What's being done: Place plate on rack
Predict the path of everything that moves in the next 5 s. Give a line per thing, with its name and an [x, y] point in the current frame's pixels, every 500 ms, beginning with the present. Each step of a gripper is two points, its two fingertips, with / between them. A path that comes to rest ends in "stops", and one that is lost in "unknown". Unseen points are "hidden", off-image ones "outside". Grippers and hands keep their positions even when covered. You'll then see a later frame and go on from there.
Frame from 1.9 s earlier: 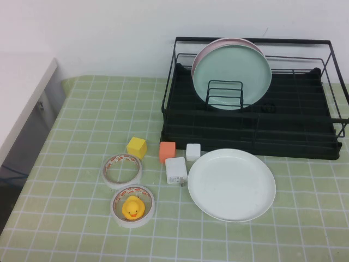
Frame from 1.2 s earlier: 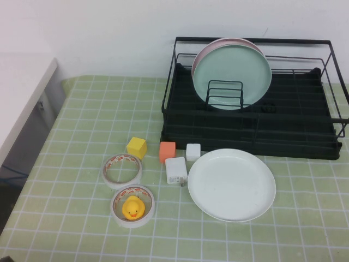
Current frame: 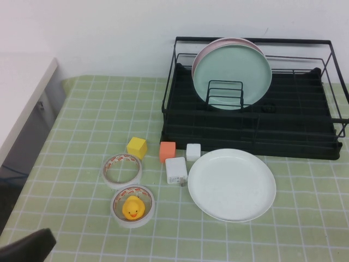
white plate: [232, 185] [232, 185] [232, 185] [232, 185] [232, 185] [236, 185] [252, 215] [263, 183] [249, 173] [234, 163] [249, 128]
robot's left gripper: [48, 236]/[48, 236] [75, 166]/[75, 166] [148, 184]/[148, 184] [176, 190]/[183, 193] [184, 198]/[205, 199] [196, 193]/[209, 192] [210, 204]/[211, 204] [220, 169]/[220, 169] [190, 142]/[190, 142] [177, 146]/[177, 146] [187, 124]/[187, 124]
robot's right gripper: outside outside outside outside outside outside outside outside outside [302, 136]/[312, 131] [278, 135]/[283, 132]

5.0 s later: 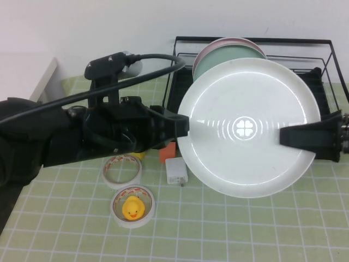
white plate: [249, 128] [249, 122] [268, 51] [254, 53] [240, 55] [226, 57] [228, 74] [230, 83] stops
robot's left gripper: [187, 124]/[187, 124] [177, 124]/[191, 125] [145, 121]/[169, 120] [129, 162]/[129, 162] [142, 154]/[142, 154] [148, 170]/[148, 170] [148, 177]/[148, 177] [146, 176]/[146, 176] [110, 205]/[110, 205] [73, 191]/[73, 191] [48, 219]/[48, 219]
robot's right gripper: [278, 135]/[283, 132] [270, 130]/[272, 127] [288, 52]/[293, 48] [252, 30]/[254, 26] [248, 42]/[251, 39] [242, 56]/[244, 52] [241, 58]/[245, 53] [244, 56]/[251, 49] [287, 13]/[287, 13] outside outside

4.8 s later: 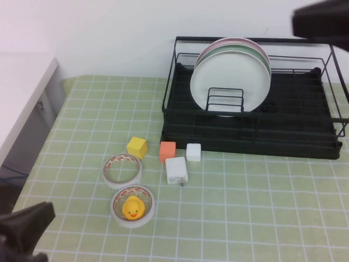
robot's left gripper: [51, 207]/[51, 207] [63, 243]/[63, 243] outside outside outside outside outside outside outside [1, 257]/[1, 257] outside
robot's right gripper: [297, 23]/[298, 22] outside outside outside outside outside outside stops

